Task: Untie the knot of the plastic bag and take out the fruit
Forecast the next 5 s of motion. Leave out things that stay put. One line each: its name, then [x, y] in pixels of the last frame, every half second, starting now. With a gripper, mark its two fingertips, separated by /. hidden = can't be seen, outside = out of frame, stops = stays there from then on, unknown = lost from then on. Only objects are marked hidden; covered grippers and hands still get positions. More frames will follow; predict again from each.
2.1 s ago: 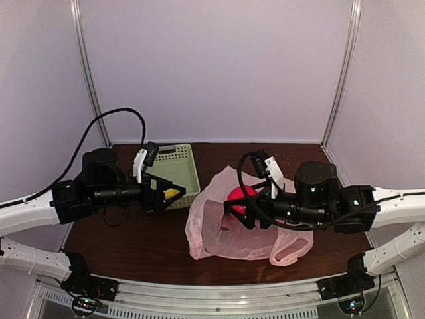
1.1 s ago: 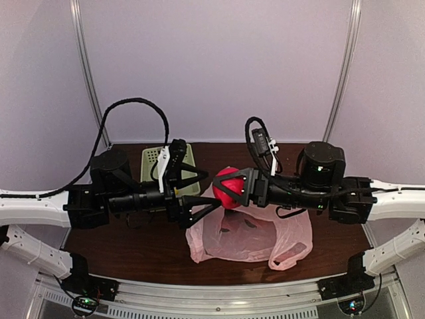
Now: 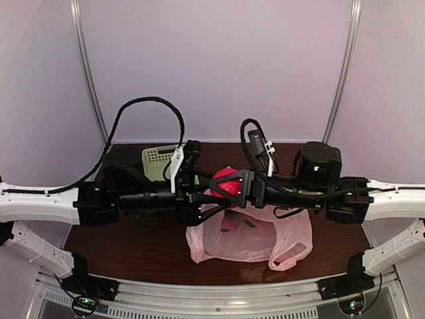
bright red round fruit: [226, 187] [214, 183] [159, 160] [153, 166] [156, 174] [158, 180] [158, 181] [157, 179] [160, 181] [162, 178] [157, 178]
robot's left gripper: [222, 180]/[230, 201] [208, 178]/[219, 195] [151, 159]/[167, 163] [144, 166]/[159, 169] [146, 175]/[161, 179] [146, 177]/[164, 182] [145, 177]/[164, 182] [141, 146]/[159, 150] [171, 191]/[180, 204] [191, 220]/[199, 230] [200, 220]/[201, 220]
robot's right gripper: [210, 184]/[223, 184] [233, 165]/[248, 168] [248, 164]/[266, 168] [243, 172]/[263, 174] [241, 176]/[262, 177] [241, 176]/[262, 178] [241, 176]/[262, 178] [241, 179]/[263, 179] [241, 195]/[263, 190] [234, 205]/[254, 197] [221, 230]/[236, 219]

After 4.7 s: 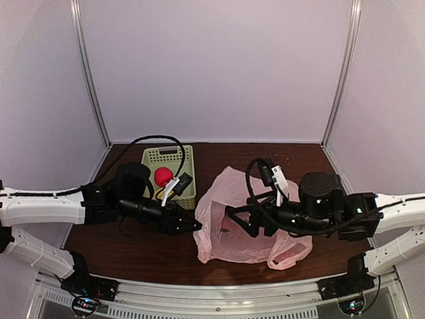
pink plastic bag: [250, 221] [251, 218] [251, 217] [251, 215] [251, 213] [249, 211] [246, 208] [249, 207] [248, 207] [243, 206] [237, 208]
bright red round fruit: [163, 177] [155, 178] stops
dark red apple: hidden hidden [233, 202] [233, 201] [233, 200] [232, 200] hidden [226, 199] [228, 213] [235, 211] [236, 199]
robot's left gripper: [196, 221]/[201, 226] [200, 219]/[200, 219] [201, 215]/[201, 215] [201, 216]/[201, 216] [201, 214]/[201, 214] [201, 214]/[201, 214] [203, 216]/[203, 216] [202, 211]/[202, 211] [202, 200]/[202, 200] [200, 198]/[201, 198] [174, 176]/[189, 183]
robot's right gripper: [229, 213]/[247, 202] [220, 240]/[233, 229] [228, 250]/[239, 239] [241, 224]/[255, 217] [233, 206]/[250, 201] [223, 202]/[243, 197] [219, 204]/[234, 199] [222, 204]/[237, 198] [227, 219]/[241, 211] [230, 226]/[245, 218] [239, 209]/[252, 201]

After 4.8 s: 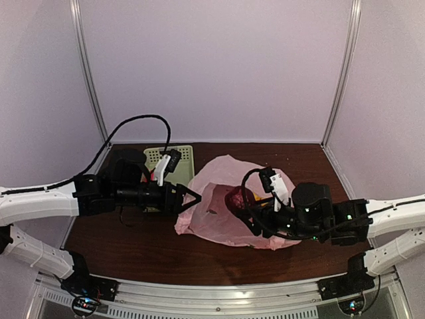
dark red apple: [240, 201] [232, 196] [219, 203] [215, 206] [199, 190] [183, 172] [163, 165] [145, 174] [149, 187] [156, 190] [158, 193]
yellow lemon: hidden [164, 194] hidden hidden hidden hidden [164, 194] [164, 194] [167, 194] [175, 193] [181, 192]
robot's left gripper: [187, 194]/[200, 198] [183, 175]/[192, 186] [202, 188]/[200, 202] [210, 198]/[207, 209] [210, 199]/[208, 208] [196, 184]/[199, 191] [144, 155]/[157, 156] [136, 172]/[151, 174] [136, 183]/[151, 187] [135, 183]/[153, 188] [134, 181]/[153, 185]
robot's right gripper: [238, 213]/[252, 206] [234, 207]/[245, 198] [225, 215]/[229, 203] [219, 220]/[223, 208] [219, 221]/[223, 207] [229, 206]/[237, 188] [252, 188]/[263, 176] stops

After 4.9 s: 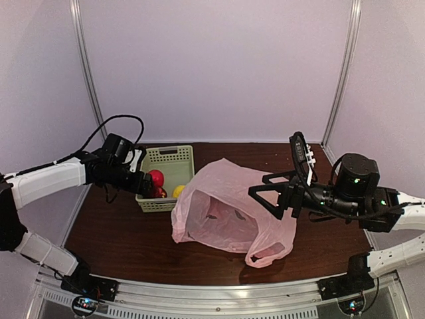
pink plastic bag: [235, 211] [235, 211] [235, 211] [237, 210] [239, 210] [242, 209] [243, 209] [243, 207] [242, 206] stops
robot's left gripper: [134, 182]/[153, 187] [145, 172]/[159, 179] [171, 209]/[181, 217] [179, 209]/[187, 214] [190, 210]/[190, 210] [193, 203]/[193, 203] stops
robot's right gripper: [250, 189]/[263, 179] [239, 202]/[256, 190] [234, 206]/[252, 193] [234, 205]/[253, 193] [224, 221]/[244, 205] [221, 237]/[235, 224] [236, 234]/[248, 222] [248, 211]/[267, 203] [249, 203]/[270, 201] [250, 206]/[266, 205] [249, 206]/[261, 204]

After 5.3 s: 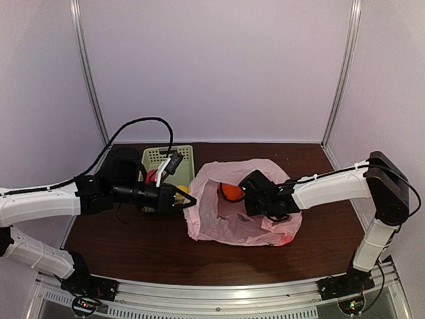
yellow corn cob: hidden [256, 199] hidden hidden hidden [242, 189] [231, 197] [227, 194] [222, 178] [213, 183] [211, 182]
robot's left gripper: [195, 202]/[195, 202] [198, 199]/[198, 199] [198, 200]/[198, 200] [198, 200]/[198, 200] [198, 200]/[198, 200] [197, 199]/[197, 199] [193, 198]/[193, 198] [175, 187]/[191, 192] [193, 180]/[197, 192] [208, 177]/[209, 186] [209, 177]/[210, 181]
robot's right gripper: [249, 203]/[261, 200] [248, 210]/[263, 206] [245, 202]/[266, 199] [248, 204]/[264, 202] [248, 201]/[258, 200] [239, 199]/[249, 196] [223, 222]/[233, 215] [227, 209]/[236, 202] [217, 194]/[225, 188] [206, 200]/[214, 192] [205, 199]/[212, 192]

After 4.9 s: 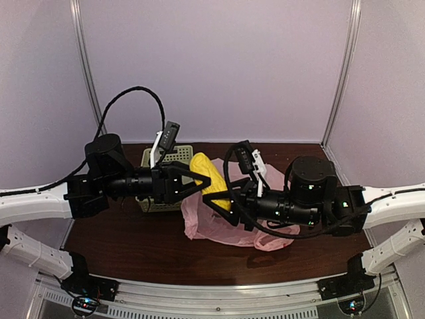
yellow corn cob: [211, 182] [211, 184] [184, 167] [163, 162] [167, 176] [168, 182] [170, 178] stops
robot's left gripper: [209, 176]/[210, 182] [209, 177]/[210, 181] [169, 151]/[175, 153] [157, 158]/[166, 160] [164, 172]/[173, 175] [162, 177]/[172, 179] [160, 178]/[176, 181] [154, 164]/[173, 167] [159, 172]/[172, 177] [185, 200]/[192, 205] [190, 204]/[200, 208]
robot's right gripper: [205, 199]/[213, 191] [201, 201]/[216, 188] [222, 189]/[242, 176] [227, 187]/[249, 175] [230, 186]/[252, 175] [229, 188]/[251, 177] [228, 188]/[251, 178] [229, 187]/[251, 178] [242, 182]/[266, 176] [247, 185]/[273, 181] [240, 191]/[267, 185]

